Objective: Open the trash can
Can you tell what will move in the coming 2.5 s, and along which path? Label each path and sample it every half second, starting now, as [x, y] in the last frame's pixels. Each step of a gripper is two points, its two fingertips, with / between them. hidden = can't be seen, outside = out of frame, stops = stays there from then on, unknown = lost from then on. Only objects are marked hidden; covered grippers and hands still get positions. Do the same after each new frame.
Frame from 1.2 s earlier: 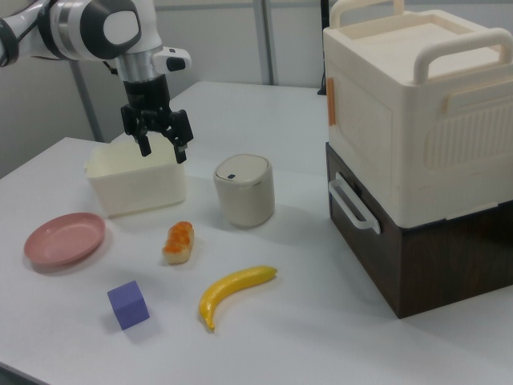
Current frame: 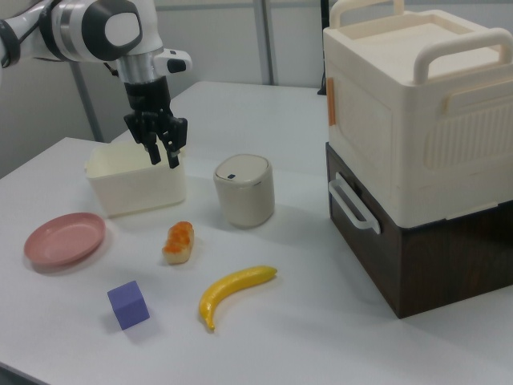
gripper: [175, 166]/[158, 163] [176, 157]/[176, 157] [207, 154]/[206, 153] [232, 165]/[232, 165] [240, 173]/[240, 173] [230, 142]/[229, 142]

